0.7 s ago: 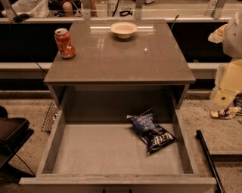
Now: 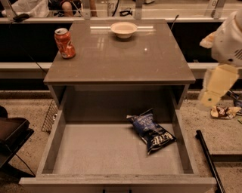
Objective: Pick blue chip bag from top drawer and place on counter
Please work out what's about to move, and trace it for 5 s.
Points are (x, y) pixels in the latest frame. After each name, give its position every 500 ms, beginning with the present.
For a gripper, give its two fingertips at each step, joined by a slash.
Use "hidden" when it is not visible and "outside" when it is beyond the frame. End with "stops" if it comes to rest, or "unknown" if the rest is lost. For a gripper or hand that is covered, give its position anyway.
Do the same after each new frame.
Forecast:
blue chip bag: (151, 132) (151, 132) (151, 132) (151, 132) (151, 132) (151, 135) (150, 138) (151, 138) (149, 128) (149, 106) (153, 79)
robot gripper: (203, 108)/(200, 44) (177, 122)/(181, 66) (159, 136)/(167, 85) (147, 148)/(156, 101) (142, 149)/(150, 108) (139, 143)/(145, 117) (138, 136)/(141, 124) (138, 135)/(142, 125) (137, 125)/(140, 115) (136, 102)/(140, 91) (139, 73)/(142, 63)

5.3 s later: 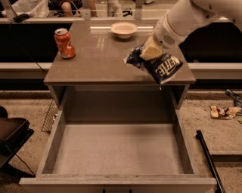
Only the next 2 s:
blue chip bag: (155, 63) (150, 43) (150, 27) (144, 35) (130, 56)
robot gripper: (141, 57)/(144, 47) (137, 36)/(140, 27) (138, 20)/(140, 12) (136, 23)/(139, 13) (134, 30)/(139, 11)

